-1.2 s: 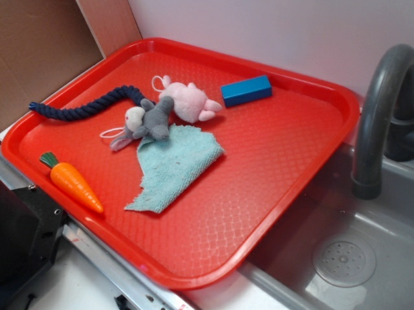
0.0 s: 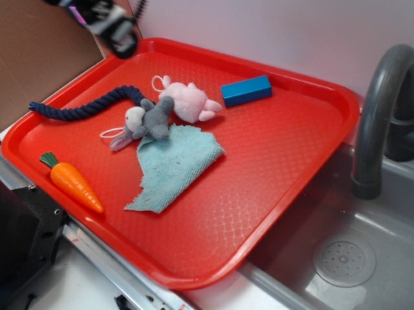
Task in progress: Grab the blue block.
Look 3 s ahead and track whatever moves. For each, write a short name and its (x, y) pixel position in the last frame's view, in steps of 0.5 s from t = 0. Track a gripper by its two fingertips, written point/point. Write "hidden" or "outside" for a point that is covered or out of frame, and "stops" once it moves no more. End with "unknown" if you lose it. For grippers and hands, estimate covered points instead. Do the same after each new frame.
blue block: (246, 91) (246, 91) (246, 91) (229, 80) (201, 61) (172, 42) (155, 30)
robot's right gripper: (105, 13)/(135, 31) (191, 28)/(221, 46) (234, 66)/(256, 84) (238, 75)/(253, 90) (231, 76)/(247, 88) (184, 23)/(212, 31) (138, 8)/(167, 11)

